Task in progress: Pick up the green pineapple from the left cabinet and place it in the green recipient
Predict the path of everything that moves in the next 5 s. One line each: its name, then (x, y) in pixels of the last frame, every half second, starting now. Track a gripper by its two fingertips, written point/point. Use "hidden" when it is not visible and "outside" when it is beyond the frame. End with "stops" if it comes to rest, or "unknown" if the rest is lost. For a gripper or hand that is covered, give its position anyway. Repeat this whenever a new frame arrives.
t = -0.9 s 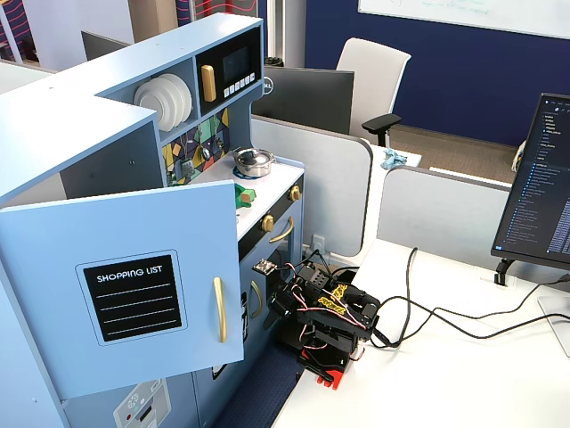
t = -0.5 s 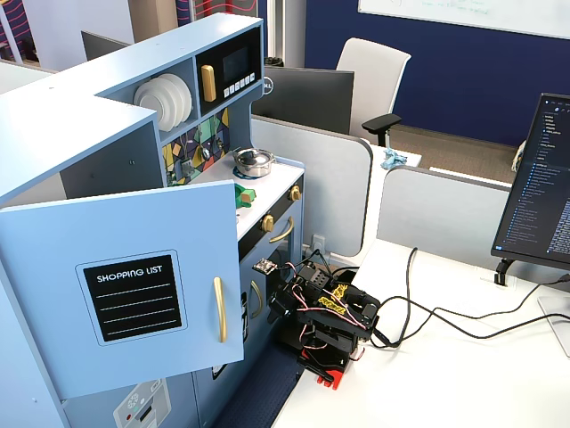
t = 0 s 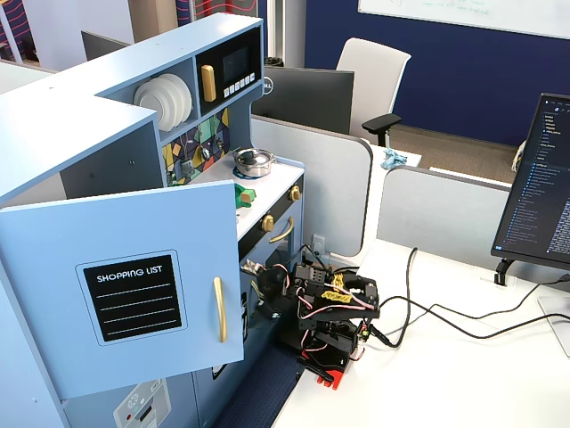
black robot gripper: (252, 327)/(249, 322) (210, 304)/(209, 291) (191, 300)/(189, 279) (175, 300)/(174, 279) (162, 300)/(161, 279) (151, 301)/(151, 283) (146, 303)/(145, 289) (157, 299)/(156, 287) (189, 276)/(189, 265) (204, 232)/(207, 221) (193, 202)/(197, 191)

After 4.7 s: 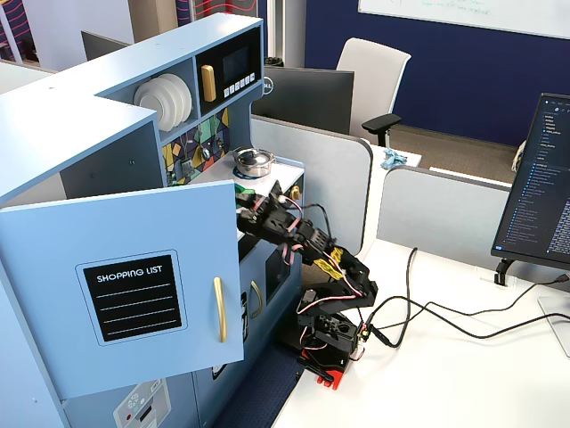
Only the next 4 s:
black robot gripper: (204, 210)/(208, 200) (185, 196)/(190, 185) (183, 204)/(187, 192) (205, 246)/(206, 233) (235, 292)/(233, 282) (264, 326)/(260, 322) (269, 329)/(266, 326) stops

